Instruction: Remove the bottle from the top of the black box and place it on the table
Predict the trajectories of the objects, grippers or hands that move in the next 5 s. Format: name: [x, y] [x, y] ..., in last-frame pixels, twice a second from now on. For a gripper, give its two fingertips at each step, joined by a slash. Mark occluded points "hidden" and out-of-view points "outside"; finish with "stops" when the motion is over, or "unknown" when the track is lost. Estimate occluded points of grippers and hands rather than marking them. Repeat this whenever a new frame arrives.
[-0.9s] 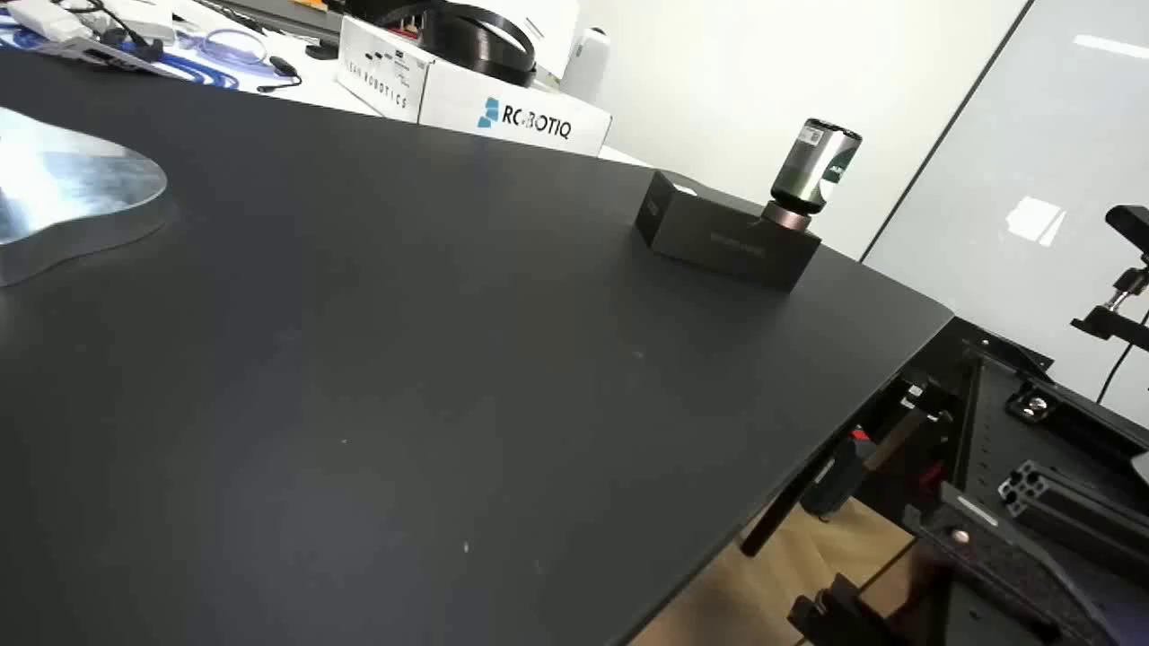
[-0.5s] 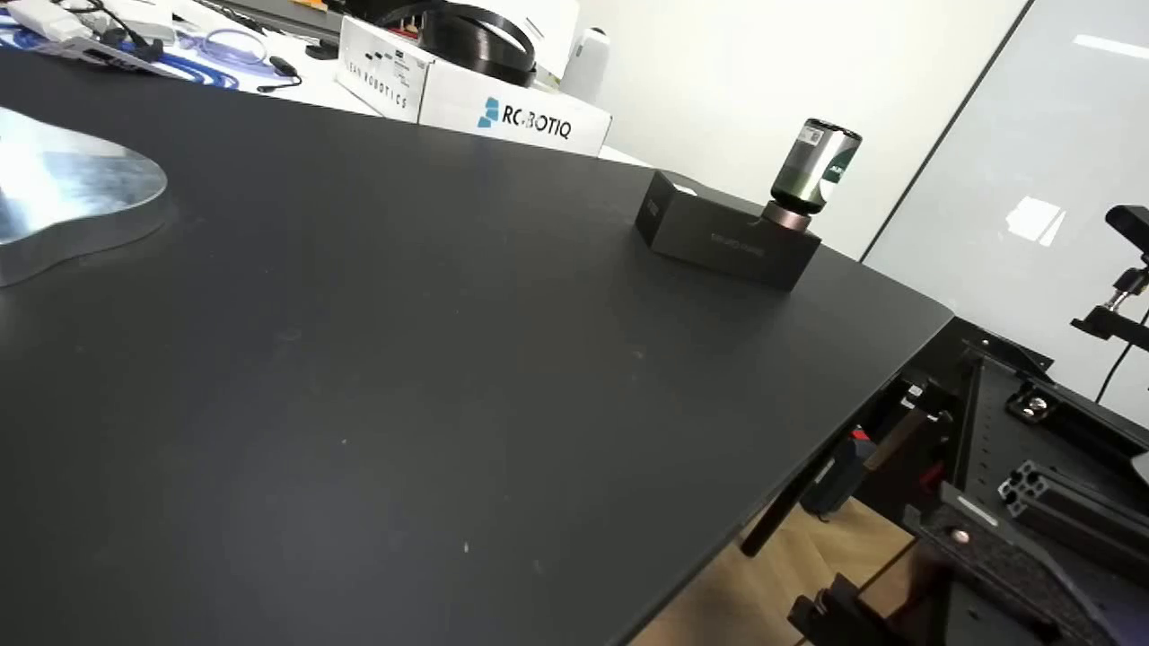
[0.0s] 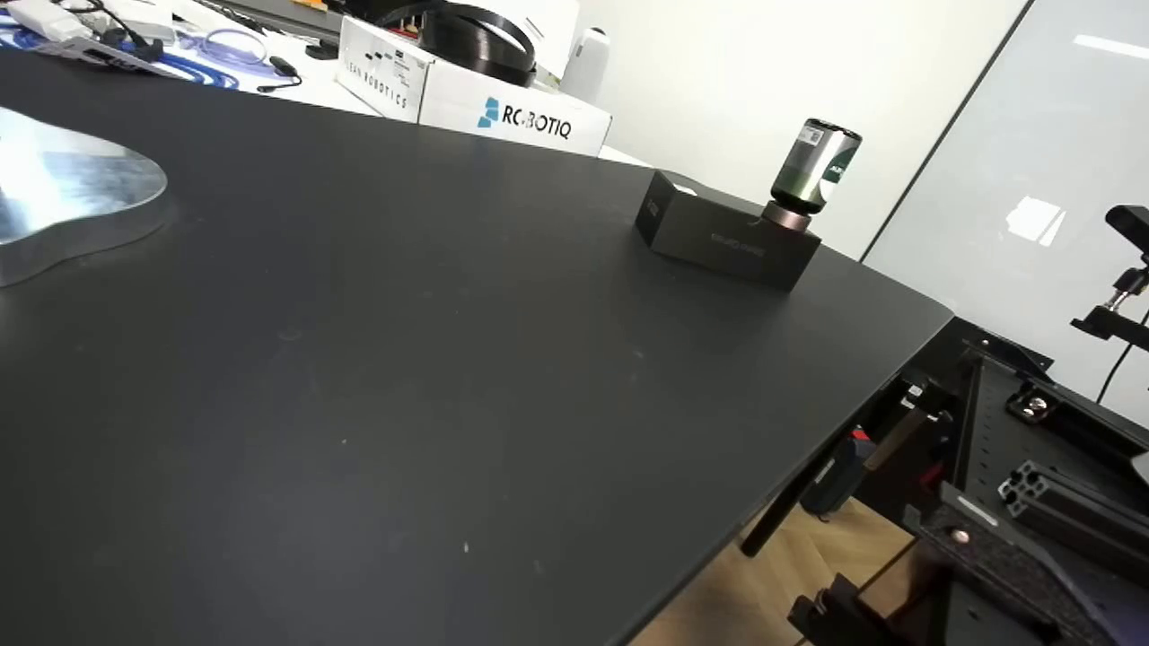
green bottle with copper cap: [812, 172] [812, 172] [812, 172] [812, 172] [812, 172] [812, 172] [812, 172] [812, 172] [811, 166] [808, 143] [806, 120]
gripper: outside outside outside [881, 40]/[821, 3] [876, 100]/[808, 77] [898, 129]/[827, 113] [881, 134]/[813, 115] [871, 138]/[805, 118] [862, 151]/[799, 130] [853, 162]/[793, 144] [837, 144]/[793, 129]

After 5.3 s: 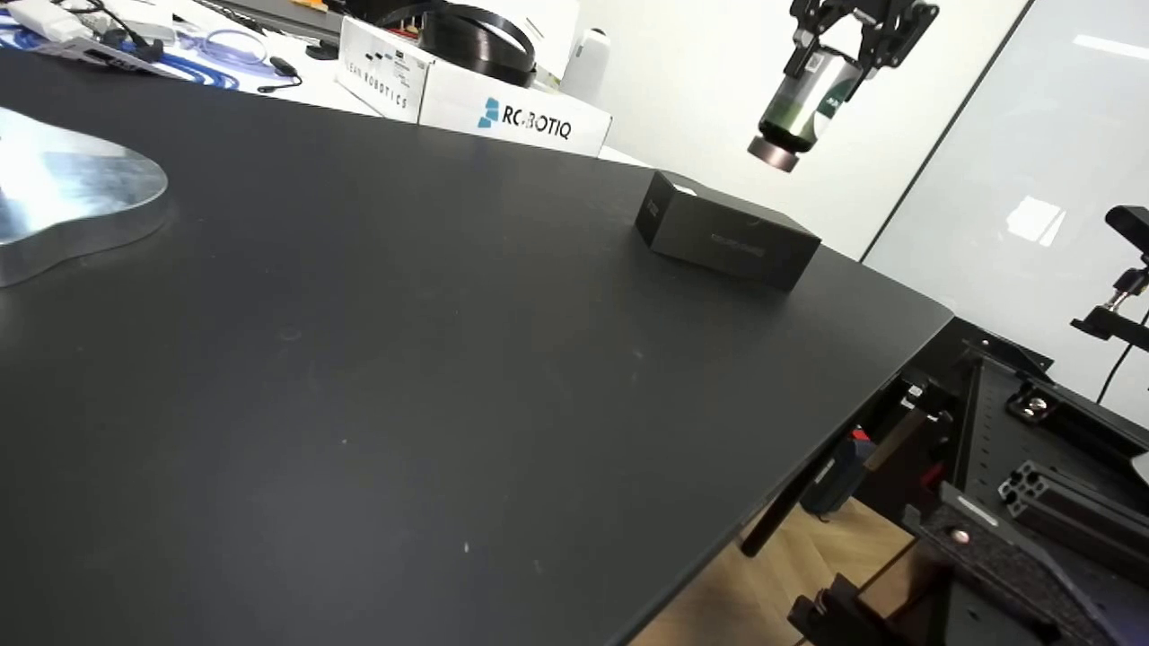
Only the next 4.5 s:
green bottle with copper cap: [804, 108] [834, 90] [864, 73] [855, 68] [740, 37] [625, 58] [581, 118] [561, 169] [557, 179] [553, 176]
gripper: [836, 97]/[793, 74] [875, 49]/[840, 17] [897, 64]/[872, 32] [882, 66]/[856, 36] [767, 31]/[735, 0] [649, 35]/[609, 9] [601, 114]/[558, 98] [591, 151]/[549, 140] [591, 152]/[541, 139] [627, 62]/[567, 19]

